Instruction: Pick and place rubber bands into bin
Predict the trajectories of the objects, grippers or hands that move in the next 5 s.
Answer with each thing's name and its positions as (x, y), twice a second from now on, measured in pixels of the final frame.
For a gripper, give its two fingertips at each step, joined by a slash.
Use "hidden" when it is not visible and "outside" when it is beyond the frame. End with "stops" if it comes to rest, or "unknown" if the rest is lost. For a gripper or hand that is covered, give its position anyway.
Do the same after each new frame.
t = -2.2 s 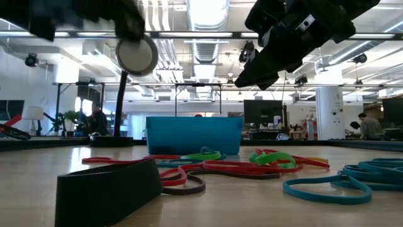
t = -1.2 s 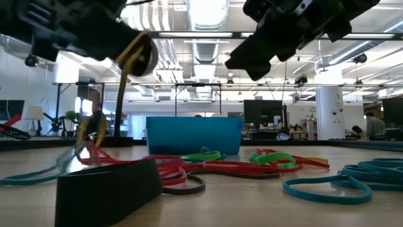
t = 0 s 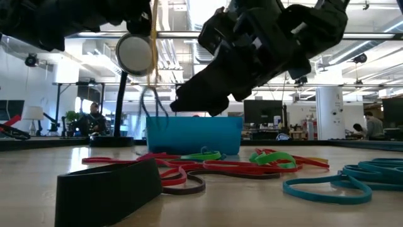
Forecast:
long yellow rubber band: (153, 42) (152, 36) (148, 33) (152, 35) (152, 35) (148, 33) (146, 30) (145, 28) (144, 27) (144, 27) (150, 27)
teal rubber band: (150, 110) (144, 107) (146, 100) (146, 102) (145, 103) (142, 101) (142, 97) (141, 93) (141, 91) (142, 91) (148, 92)
robot's right gripper: (177, 95)/(171, 107) (167, 87)/(163, 98) (165, 87)/(162, 98) (173, 109)/(173, 109) (177, 114)/(177, 115) (177, 109)/(174, 115) (172, 102)/(169, 109) (175, 107)/(172, 114) (170, 100)/(167, 106) (170, 96)/(166, 103) (169, 91)/(165, 98)

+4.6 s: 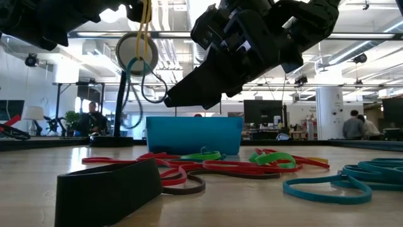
long yellow rubber band: (144, 27) (152, 27) (144, 28) (164, 58) (159, 80) (142, 96) (140, 91) (127, 104) (117, 106) (120, 89) (139, 78)
teal rubber band: (142, 91) (150, 92) (137, 92) (165, 128) (179, 141) (178, 133) (197, 108) (246, 100) (271, 116) (274, 136) (273, 149)
robot's left gripper: outside outside outside (170, 11)/(170, 11) (144, 45)/(144, 45) (118, 64)/(118, 64) (110, 85)/(110, 85) (107, 95)/(107, 95) (111, 85)/(111, 85) (128, 50)/(128, 50) (151, 41)/(151, 41)
robot's right gripper: (169, 95)/(166, 102) (169, 91)/(165, 98) (167, 97)/(167, 97) (198, 138)/(197, 138) (227, 163)/(227, 163) (222, 136)/(222, 136) (236, 90)/(236, 90) (264, 86)/(264, 86) (284, 86)/(284, 86) (290, 120)/(290, 120) (291, 150)/(289, 152)

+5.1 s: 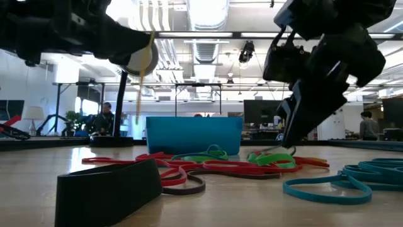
long yellow rubber band: (144, 76) (170, 84) (179, 91) (183, 98) (185, 103) hidden hidden hidden hidden hidden hidden
small tan rubber band: (311, 161) (311, 161) (311, 161) (311, 161) (311, 161) (311, 161) (311, 161) (310, 160) (309, 160) (307, 157) (284, 111)
robot's left gripper: (155, 41)/(155, 41) (177, 47)/(177, 47) (186, 74)/(186, 74) (182, 73)/(182, 73) (181, 84)/(183, 84) (185, 80)/(186, 78) (175, 86)/(171, 80) (170, 92)/(166, 87) stops
robot's right gripper: (288, 144)/(285, 147) (285, 136)/(278, 143) (279, 132)/(273, 139) (278, 133)/(271, 139) (274, 133)/(269, 138) (268, 127)/(262, 132) (291, 139)/(282, 143) (310, 142)/(302, 147) (311, 170)/(304, 170) (310, 175)/(310, 175) (297, 116)/(297, 116)

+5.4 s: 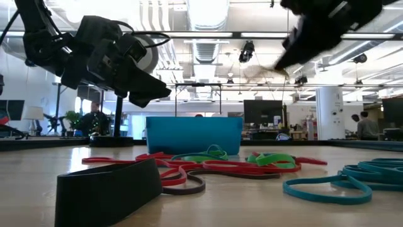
small tan rubber band: (266, 74) (232, 77) (207, 109) (199, 117) hidden hidden hidden hidden hidden hidden hidden
robot's left gripper: (170, 93)/(165, 88) (170, 93)/(165, 88) (170, 92)/(165, 87) (169, 92)/(165, 87) (166, 89)/(159, 83) (146, 99)/(134, 91) (139, 115)/(128, 110) (127, 131)/(115, 130) (110, 142)/(97, 143) (102, 162)/(87, 165) (99, 162)/(89, 163)
robot's right gripper: (275, 69)/(275, 69) (237, 71)/(237, 71) (209, 102)/(209, 102) (202, 111)/(202, 111) (203, 112)/(205, 112) (220, 93)/(219, 93) (253, 81)/(249, 84) (268, 66)/(263, 69) (266, 64)/(262, 68) (264, 62)/(260, 65) (265, 65)/(262, 68)

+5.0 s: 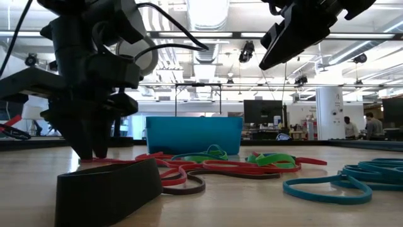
thin red rubber band: (157, 156) (157, 156) (157, 156) (158, 156) (158, 156) (158, 156) (156, 155) (156, 156) (153, 128) (171, 76) (181, 65)
robot's left gripper: (99, 162)/(89, 163) (95, 159)/(95, 159) (109, 147)/(108, 147) (140, 136)/(124, 137) (152, 149)/(137, 155) (154, 156)/(141, 161) (146, 160)/(144, 161) (143, 155)/(143, 155) (152, 100)/(152, 100) (166, 32)/(166, 32) (180, 34)/(180, 34)
robot's right gripper: (265, 65)/(262, 68) (267, 65)/(263, 68) (267, 66)/(264, 69) (267, 66)/(264, 69) (267, 66)/(264, 69) (267, 67)/(264, 70) (268, 67)/(264, 70) (270, 71)/(267, 74) (276, 86)/(273, 88) (281, 95)/(278, 96) (282, 96)/(279, 98)

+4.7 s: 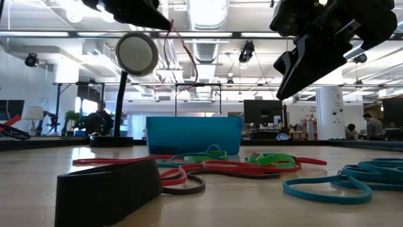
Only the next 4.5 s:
teal rubber band: (272, 156) (272, 156) (272, 156) (272, 156) (272, 156) (272, 156) (272, 156) (272, 156) (268, 151) (258, 130)
thin red rubber band: (178, 55) (185, 75) (191, 104) hidden hidden hidden hidden hidden hidden hidden
robot's left gripper: (171, 29)/(171, 29) (182, 44)/(182, 44) (191, 85)/(191, 85) (190, 105)/(190, 106) (180, 101)/(179, 102) (156, 88)/(153, 86) (154, 77)/(150, 74) (154, 78)/(150, 75) (153, 78)/(149, 75) (142, 82)/(137, 79)
robot's right gripper: (283, 97)/(279, 98) (282, 96)/(278, 98) (279, 93)/(276, 95) (274, 93)/(272, 95) (281, 107)/(279, 108) (266, 143)/(263, 142) (260, 148)/(258, 147) (262, 158)/(259, 157) (261, 157)/(261, 157) (251, 114)/(251, 114)

